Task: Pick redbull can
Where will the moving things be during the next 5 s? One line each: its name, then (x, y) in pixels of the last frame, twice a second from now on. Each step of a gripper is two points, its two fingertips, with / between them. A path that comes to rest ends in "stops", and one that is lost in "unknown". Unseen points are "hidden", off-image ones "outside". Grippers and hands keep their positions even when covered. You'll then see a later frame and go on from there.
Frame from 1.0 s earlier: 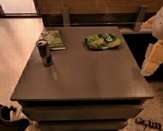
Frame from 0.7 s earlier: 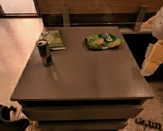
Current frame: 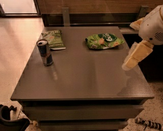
robot gripper: (124, 68)/(131, 25) (96, 59)/(108, 21) (72, 51)/(88, 17) (66, 51)/(84, 19) (60, 52)/(79, 22) (49, 59)/(68, 31) (39, 65)/(56, 38) (37, 59)/(48, 44) (36, 57)/(44, 47) (36, 56)/(43, 46) (36, 54)/(43, 44)

